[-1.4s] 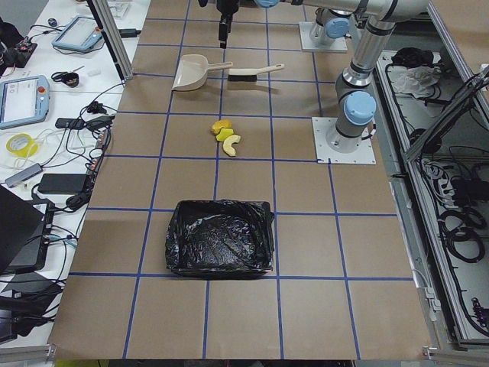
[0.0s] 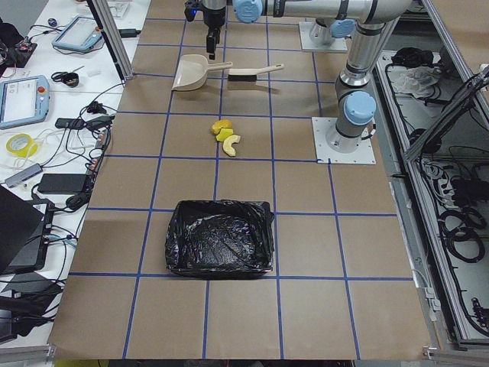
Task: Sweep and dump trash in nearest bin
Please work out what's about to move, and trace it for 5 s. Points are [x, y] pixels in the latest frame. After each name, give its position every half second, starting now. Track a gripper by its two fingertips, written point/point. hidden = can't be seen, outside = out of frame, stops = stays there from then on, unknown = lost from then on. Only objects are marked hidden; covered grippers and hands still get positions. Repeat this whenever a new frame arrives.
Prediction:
beige dustpan: [196, 72] [196, 72] [196, 72] [196, 72] [196, 72] [195, 71] [194, 69] [190, 73] [183, 79] [177, 85] [181, 100]
robot's left gripper: [213, 60]/[217, 45] [189, 77]/[194, 62] [182, 75]/[186, 61] [196, 67]/[200, 54] [213, 73]/[216, 60] [216, 74]/[219, 63] [217, 70]/[218, 66] [216, 69]/[217, 65] [208, 72]/[211, 68] [197, 88]/[201, 84] [196, 108]/[202, 104]
robot's right gripper: [248, 5]/outside [254, 31]/[252, 20] [264, 52]/[261, 41] [272, 62]/[269, 51] [277, 68]/[274, 57] [279, 73]/[275, 62] [279, 76]/[275, 66] [278, 76]/[275, 69] [277, 75]/[275, 70] [276, 74]/[274, 71] [272, 73]/[271, 70]

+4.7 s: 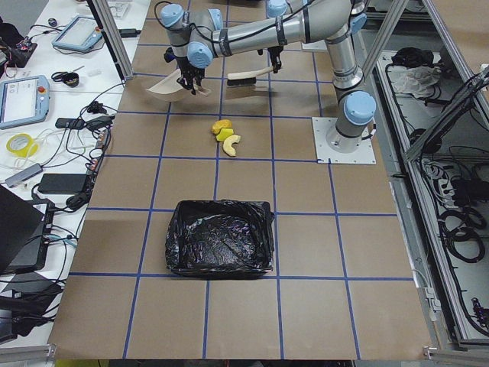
beige dustpan: [174, 87] [185, 109] [198, 131] [211, 153] [220, 167] [222, 168] stops
beige hand brush with black bristles: [248, 76] [244, 76] [239, 78] [235, 81] [231, 84] [228, 87] [224, 90] [226, 99] [229, 108] [231, 117] [233, 126]
orange-yellow oval bread roll: [222, 126] [222, 126] [222, 126] [222, 126] [222, 126] [222, 126] [222, 126] [222, 126] [221, 127] [218, 131] [215, 136]
yellow and green sponge piece: [225, 135] [225, 135] [225, 135] [225, 135] [225, 135] [225, 135] [225, 135] [225, 135] [224, 136] [221, 140] [218, 145]
robot's left gripper: [195, 95]/[200, 91] [198, 119]/[205, 115] [202, 149]/[211, 147] [201, 179]/[210, 179] [214, 185]/[222, 185] [219, 187]/[227, 186] stops
robot's right gripper: [274, 74]/[273, 70] [272, 73]/[271, 70] [270, 71]/[270, 68] [265, 71]/[264, 67] [259, 81]/[258, 77] [255, 92]/[254, 88] [250, 94]/[251, 90] [253, 102]/[254, 98] [258, 112]/[260, 108] [258, 123]/[259, 119] [256, 136]/[257, 131]

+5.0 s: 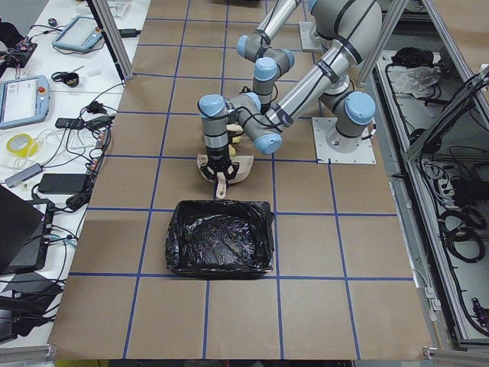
beige hand brush with black bristles: [233, 126] [237, 134] [241, 140] [239, 135] [235, 127] [234, 127] [233, 133] [233, 138] [233, 139] [232, 136] [231, 133]
orange-yellow oval bread roll: [215, 135] [211, 143] [210, 148] [210, 148] [210, 147] [210, 147] [210, 148] [210, 149] [210, 150] [209, 153] [208, 155]
yellow and green sponge piece: [219, 144] [212, 156] [210, 162] [210, 163] stops
pale yellow croissant: [230, 144] [232, 151] [233, 154] [233, 154] [233, 154] [233, 154] [233, 154] [233, 154] [234, 156] [235, 159] [236, 163]
robot's right gripper: [256, 135]/[257, 131] [258, 142]/[259, 138] [262, 148]/[263, 144] [266, 143]/[266, 138] [266, 127]/[266, 123] [261, 127]/[261, 122] [257, 135]/[257, 130] [258, 142]/[259, 138] [263, 153]/[264, 149] [267, 156]/[268, 152] [267, 146]/[268, 142]

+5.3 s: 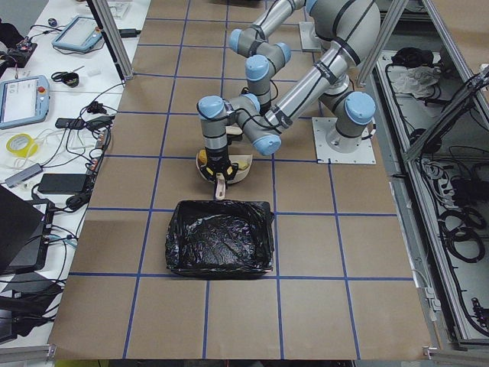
beige dustpan: [223, 169] [219, 166] [216, 162] [212, 159] [223, 186] [231, 222] [231, 248] [226, 255] [221, 263] [208, 253] [195, 234]
beige hand brush with black bristles: [231, 131] [230, 108] [229, 85] [228, 62] [236, 65] [242, 68] [245, 70] [246, 70] [247, 70] stops
orange-yellow oval bread roll: [208, 156] [202, 154] [197, 152] [191, 150] [201, 173] [207, 206] [209, 229] [209, 233] [209, 238] [205, 233] [201, 230]
yellow and green sponge piece: [211, 167] [207, 166] [202, 165] [198, 164] [208, 189] [214, 224] [215, 246] [216, 246] [217, 246] [215, 251] [213, 254]
pale yellow croissant: [236, 165] [233, 161] [230, 158] [226, 154] [240, 177] [251, 212] [251, 237] [243, 239] [234, 242] stops
robot's left gripper: [218, 188]/[227, 188] [216, 186]/[224, 186] [210, 180]/[218, 179] [214, 189]/[223, 187] [226, 214]/[236, 212] [232, 258]/[243, 257] [234, 297]/[247, 296] [222, 301]/[235, 301] [201, 282]/[214, 281] [192, 271]/[205, 272] [169, 245]/[183, 248]
robot's right gripper: [262, 136]/[263, 131] [246, 105]/[247, 100] [243, 71]/[244, 67] [255, 65]/[255, 61] [263, 67]/[264, 64] [270, 70]/[270, 66] [271, 70]/[271, 66] stops

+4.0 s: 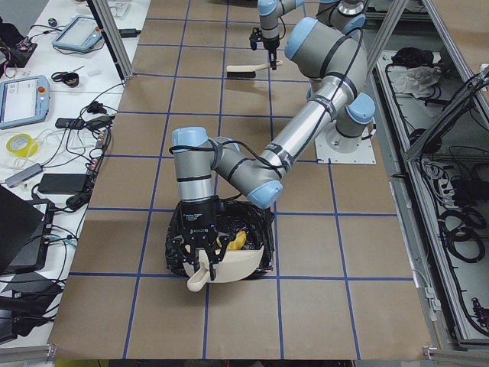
beige dustpan: [221, 263] [208, 252] [194, 232] [179, 194] [165, 164] [162, 140] [167, 116] [172, 93] [179, 77] [187, 72] [195, 71]
orange-yellow oval bread roll: [209, 238] [205, 233] [201, 230] stops
yellow and green sponge piece: [217, 246] [215, 251] [213, 254] stops
robot's left gripper: [201, 281]/[214, 281] [191, 271]/[204, 271] [168, 244]/[182, 247] [161, 213]/[174, 216] [164, 191]/[176, 191] [173, 165]/[183, 162] [189, 128]/[194, 122] [197, 98]/[200, 92] [205, 82]/[206, 77] [214, 72]/[215, 68] [221, 71]/[223, 66]
robot's right gripper: [274, 70]/[274, 67] [274, 71]/[274, 67] [274, 71]/[274, 67] [273, 72]/[273, 65] [264, 63]/[264, 51] [253, 41]/[253, 29] [247, 13]/[245, 2] outside outside outside outside

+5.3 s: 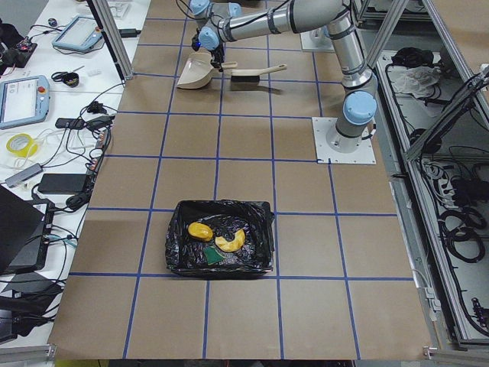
robot's left gripper: [222, 72]/[223, 67] [220, 72]/[221, 68] [219, 72]/[220, 68] [218, 73]/[220, 65] [216, 63]/[219, 50] [229, 45]/[232, 31] [255, 40]/[257, 26] [261, 48]/[262, 34] [237, 47]/[238, 32] [239, 46]/[239, 31] [243, 46]/[242, 30]

